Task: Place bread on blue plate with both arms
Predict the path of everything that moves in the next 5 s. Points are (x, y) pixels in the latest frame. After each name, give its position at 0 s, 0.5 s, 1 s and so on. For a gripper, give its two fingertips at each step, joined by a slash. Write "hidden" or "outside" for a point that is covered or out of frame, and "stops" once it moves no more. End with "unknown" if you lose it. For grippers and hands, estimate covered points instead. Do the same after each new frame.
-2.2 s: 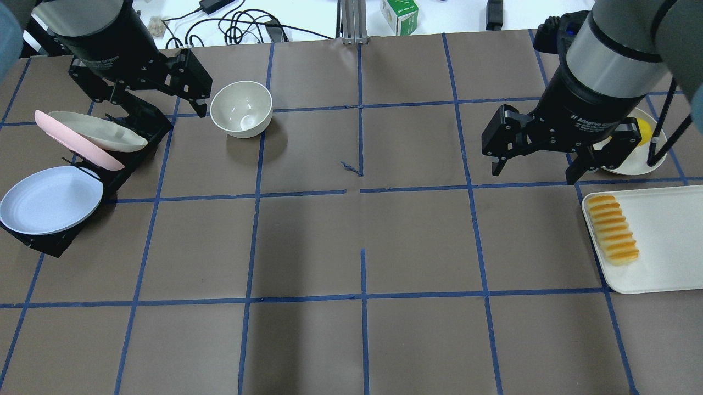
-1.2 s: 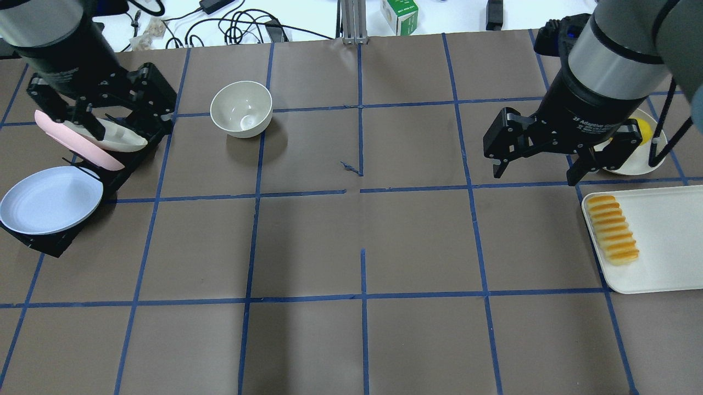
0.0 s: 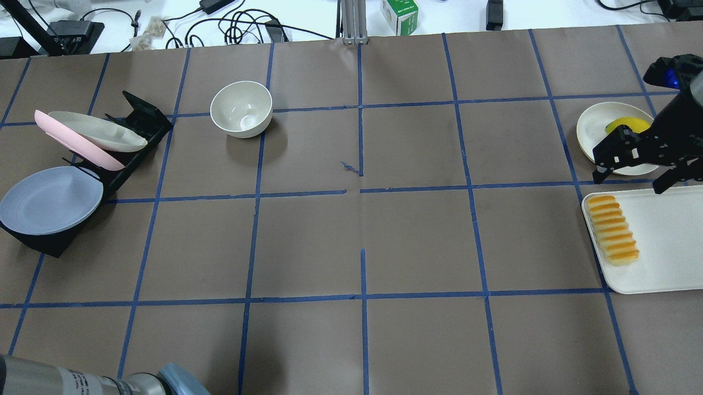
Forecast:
blue plate: (51, 200) (51, 200) (51, 200) (51, 200) (50, 200) (45, 199) (78, 196) (125, 192) (217, 185) (313, 183) (352, 195)
ridged golden bread: (612, 229) (612, 229) (612, 229) (612, 229) (612, 230) (620, 234) (623, 223) (624, 206) (594, 194) (547, 187) (509, 184)
robot's left gripper: outside outside/(5, 209) outside/(21, 211) (2, 231)/(21, 218) (11, 222)/(13, 222) (2, 219)/(2, 219) outside (20, 211)/(20, 211) (180, 197)/(180, 197) (280, 191)/(280, 191) (313, 205)/(313, 205)
robot's right gripper: (596, 180)/(652, 189) (614, 201)/(664, 205) (607, 205)/(652, 208) (596, 210)/(638, 214) (594, 218)/(626, 221) (606, 225)/(623, 226) (634, 227)/(639, 227) (635, 204)/(639, 204) (585, 179)/(590, 179) (543, 175)/(547, 176) (504, 172)/(508, 172)

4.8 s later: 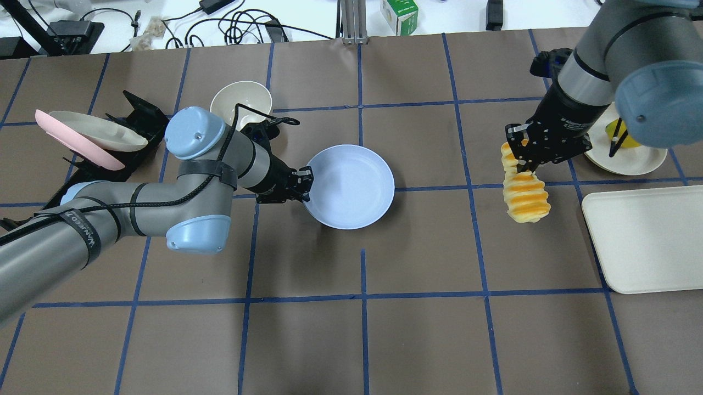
blue plate: (348, 187) (354, 200) stops
ridged golden bread: (524, 184) (473, 188) (413, 194) (366, 198) (349, 204) stops
robot's left gripper: (307, 198)/(307, 198) (313, 214)/(320, 211) (265, 171)/(301, 155) (193, 140)/(240, 129) (149, 127)/(204, 124) (154, 120)/(210, 119) (154, 121)/(210, 121) (139, 117)/(197, 118) (135, 116)/(194, 116) (137, 114)/(195, 115) (136, 111)/(195, 108)
robot's right gripper: (520, 172)/(525, 172) (468, 178)/(472, 178) (408, 180)/(412, 180) (352, 186)/(356, 186) (345, 197)/(349, 197) (345, 193)/(365, 193) (347, 172)/(385, 173) (393, 140)/(439, 146) (460, 141)/(518, 145) (517, 165)/(583, 169) (518, 180)/(581, 186)

